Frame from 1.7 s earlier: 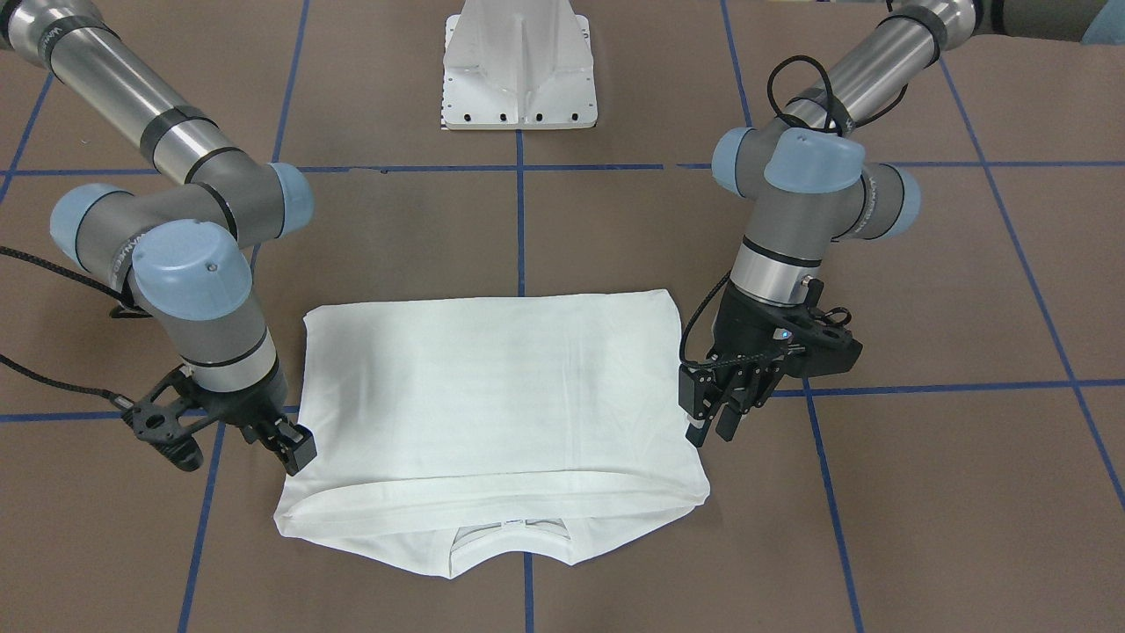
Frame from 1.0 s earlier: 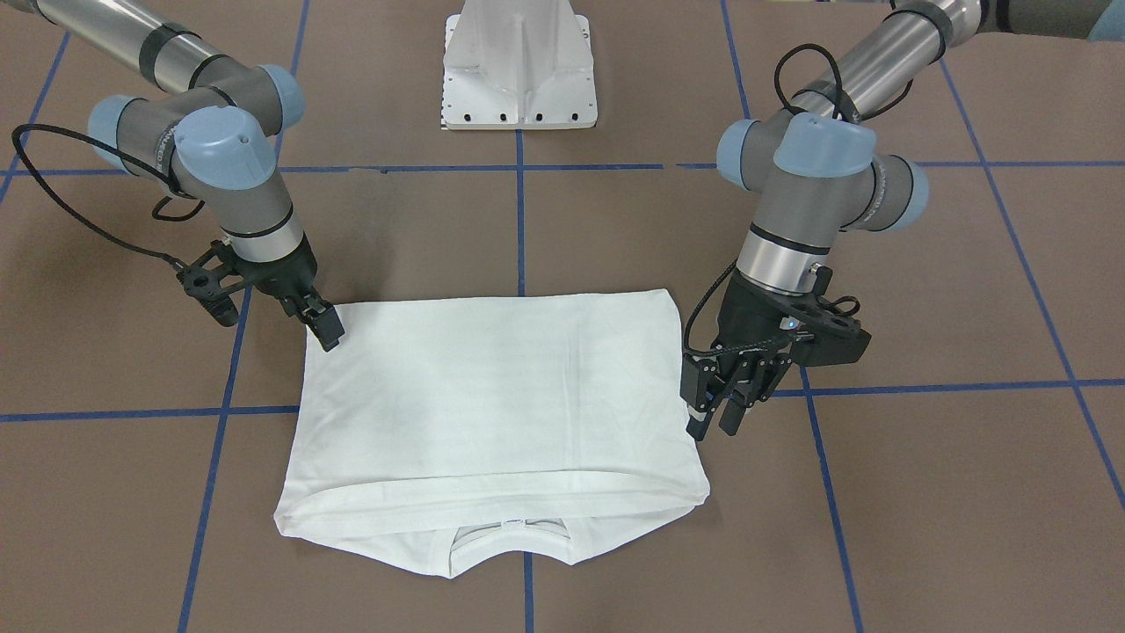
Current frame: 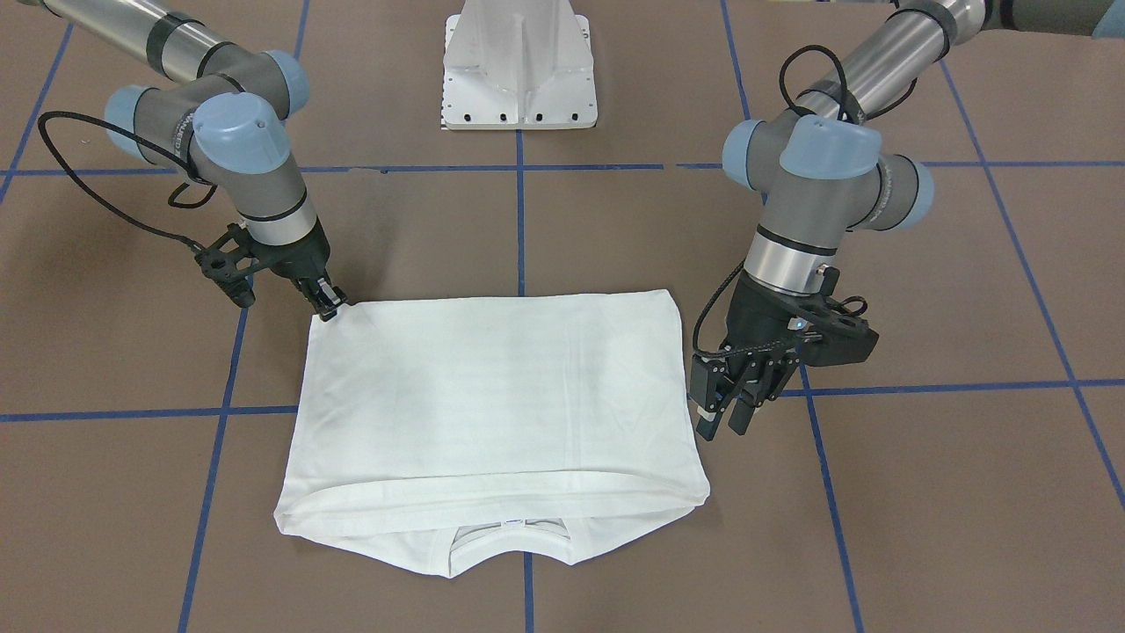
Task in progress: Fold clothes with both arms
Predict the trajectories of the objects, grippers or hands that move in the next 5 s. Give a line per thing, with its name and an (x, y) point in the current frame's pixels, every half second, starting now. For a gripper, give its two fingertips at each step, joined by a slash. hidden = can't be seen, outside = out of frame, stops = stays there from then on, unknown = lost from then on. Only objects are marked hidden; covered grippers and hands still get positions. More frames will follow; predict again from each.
white t-shirt: (496, 424) (473, 348) (457, 287) (450, 259) (444, 230) (447, 221) (458, 226) (469, 231) (490, 267) (513, 311) (536, 355)
robot's left gripper: (734, 432)/(705, 437) (719, 416)/(689, 419) (706, 346)/(653, 342) (684, 276)/(628, 274) (642, 216)/(591, 224) (629, 214)/(582, 226) (622, 226)/(588, 235) (623, 258)/(622, 258) (673, 370)/(672, 370) (672, 488)/(671, 489) (690, 460)/(656, 467)
robot's right gripper: (329, 316)/(328, 316) (363, 227)/(362, 226) (402, 80)/(401, 79) (405, 36)/(385, 25) (408, 93)/(362, 63) (390, 211)/(344, 182) (369, 250)/(320, 220) (368, 258)/(319, 228) (370, 264)/(322, 233) (381, 261)/(332, 232) (439, 227)/(389, 205)

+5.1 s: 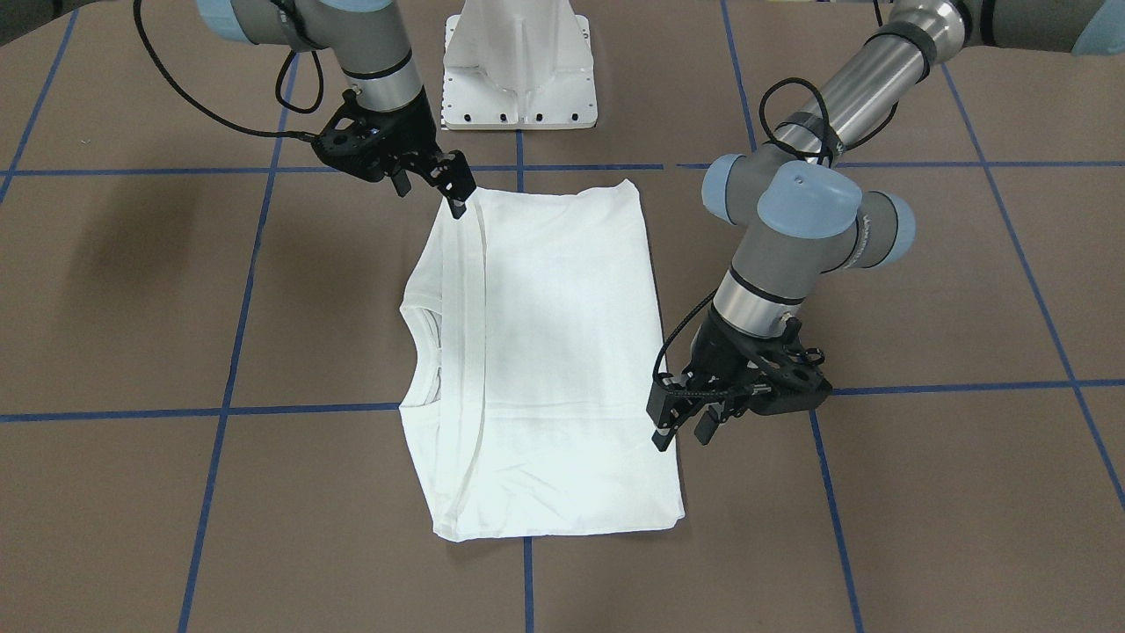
robot's left gripper: (697, 442)/(658, 448) (713, 388)/(676, 389) (728, 370)/(692, 369) (728, 369)/(692, 368) (728, 368)/(691, 367) stops
robot's right gripper: (458, 216)/(407, 196) (488, 199)/(429, 198) (486, 206)/(428, 217) (474, 209)/(420, 221) (440, 217)/(385, 228) (417, 203)/(360, 212) (468, 205)/(415, 192) (471, 213)/(436, 187) stops

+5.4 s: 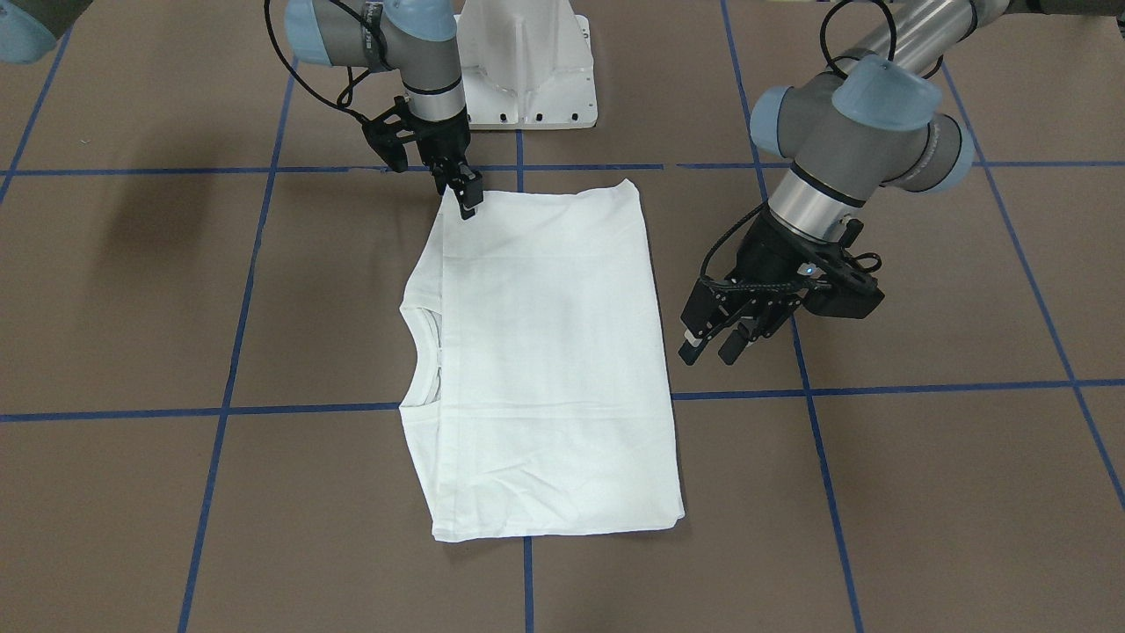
white t-shirt: (541, 366) (537, 362) (532, 359) (528, 356) (525, 353) (524, 352) (524, 352) (521, 340) (516, 321) (513, 308) (510, 298)
robot's left gripper: (723, 361)/(685, 361) (726, 358)/(690, 357) (725, 353)/(689, 354) (655, 289)/(622, 293) (613, 199)/(585, 207) (609, 170)/(583, 181) (604, 165)/(582, 175) (594, 171)/(591, 172) (587, 153)/(585, 153) (582, 96)/(581, 96) (587, 129)/(586, 129)
robot's right gripper: (468, 217)/(445, 194) (461, 208)/(459, 206) (450, 203)/(449, 201) (432, 196)/(430, 194) (430, 192)/(428, 190) (429, 191)/(428, 189) (429, 191)/(428, 189) (429, 191)/(427, 189) (435, 175)/(433, 173) (428, 128)/(426, 127) (418, 162)/(416, 161)

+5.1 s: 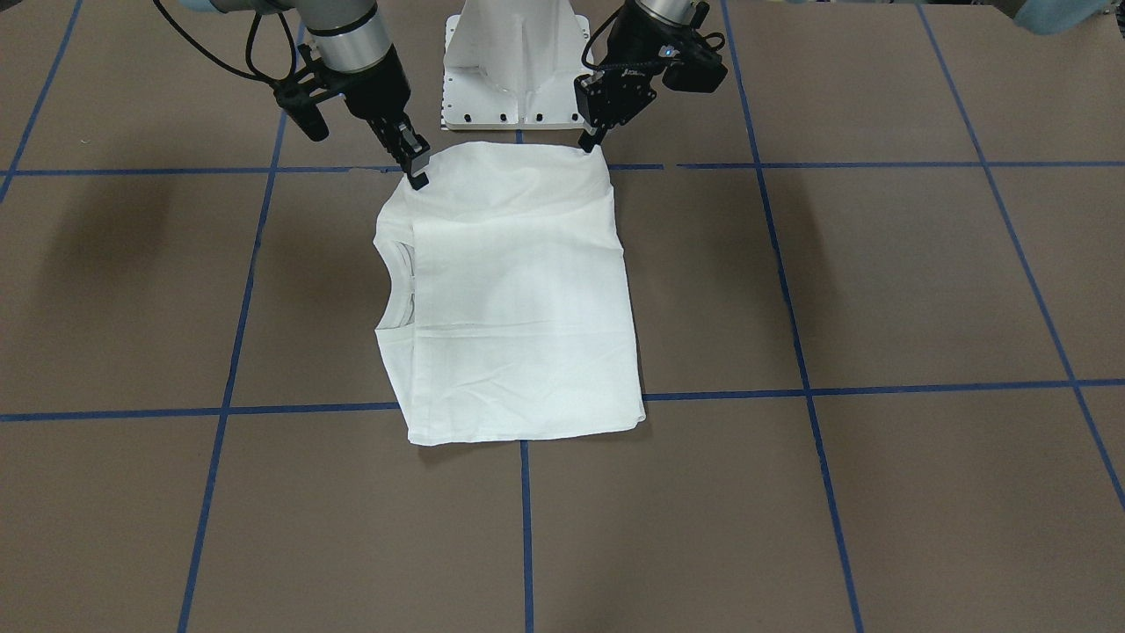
white t-shirt: (510, 295) (513, 332) (517, 346) (522, 357) stops
robot's left gripper: (586, 149)/(585, 149) (601, 233)/(600, 233) (614, 326)/(613, 326) (669, 394)/(652, 398) (709, 408)/(670, 415) (774, 372)/(730, 364) (951, 327)/(899, 306) outside/(1084, 263) outside outside outside
robot's right gripper: (421, 185)/(419, 183) (424, 281)/(422, 278) (441, 354)/(439, 352) (435, 421)/(415, 405) (365, 469)/(311, 433) (202, 437)/(140, 415) outside outside outside outside outside

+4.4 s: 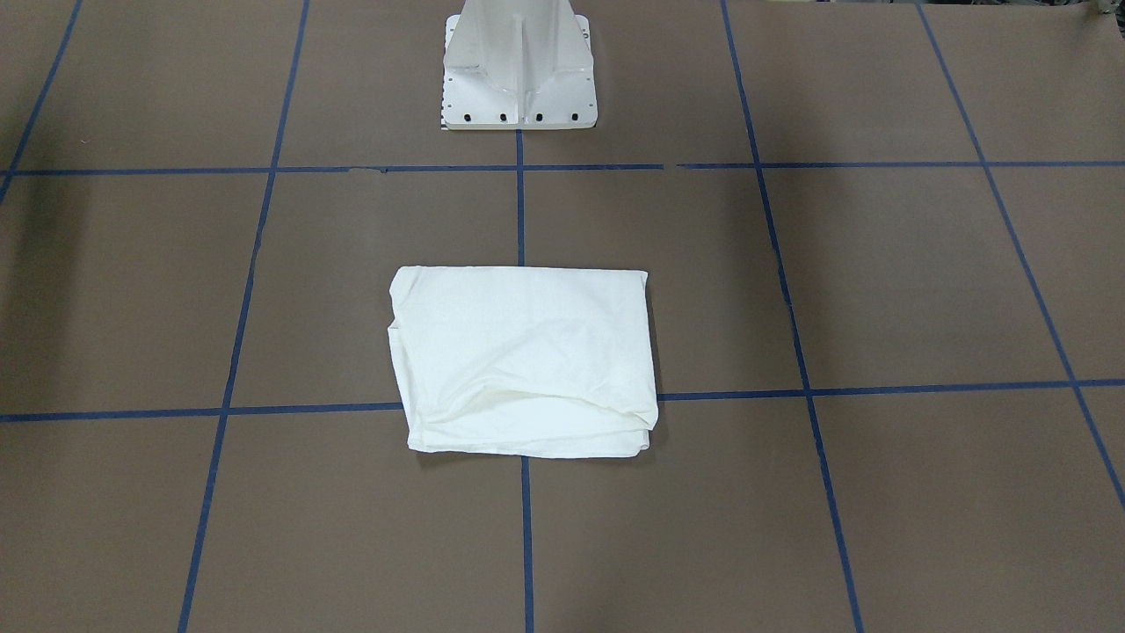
robot's left gripper: outside outside outside outside outside/(1111, 201) outside/(1104, 196) outside/(1106, 197) outside/(1106, 198) outside/(1106, 193) outside/(1104, 181) outside/(1101, 175)

